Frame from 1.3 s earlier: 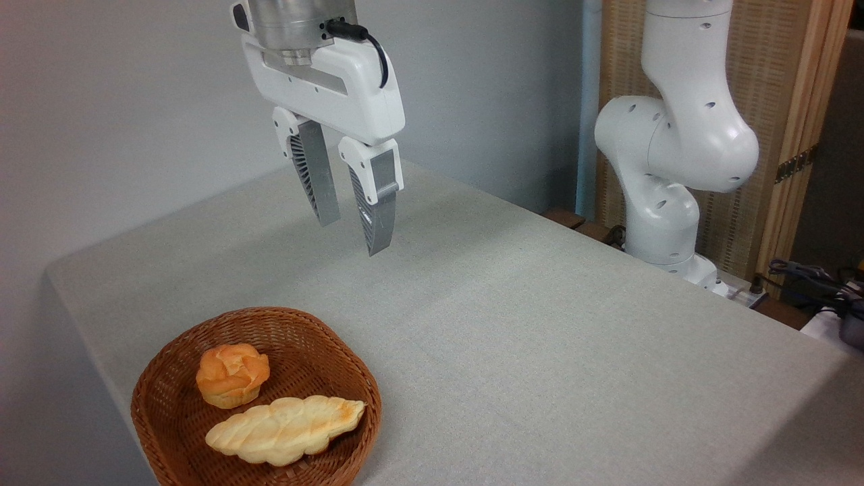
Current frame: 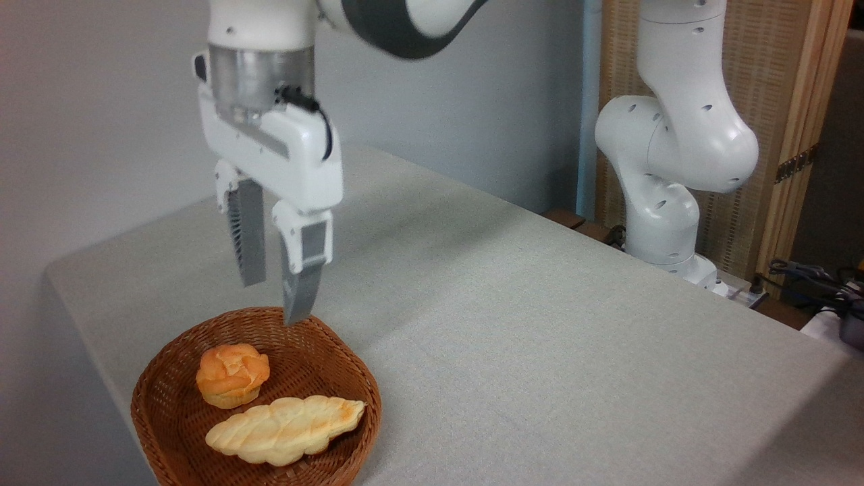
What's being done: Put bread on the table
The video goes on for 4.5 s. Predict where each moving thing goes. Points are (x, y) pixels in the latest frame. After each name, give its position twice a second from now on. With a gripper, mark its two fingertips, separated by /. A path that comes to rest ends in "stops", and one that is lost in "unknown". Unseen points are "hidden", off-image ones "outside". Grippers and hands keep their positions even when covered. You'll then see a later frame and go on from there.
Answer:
orange muffin-shaped bread: (232, 375) (232, 375) (227, 364) (229, 364) (223, 356) (285, 287) (353, 287) (367, 293) (377, 300) (377, 300)
robot gripper: (254, 282)/(297, 321) (216, 327)/(243, 369) (227, 351)/(251, 390) (231, 358)/(247, 381) (228, 351)/(239, 366) (289, 280)/(301, 293) (355, 282)/(365, 294) (369, 288)/(378, 300) (358, 275)/(373, 298) (288, 215)/(331, 248)

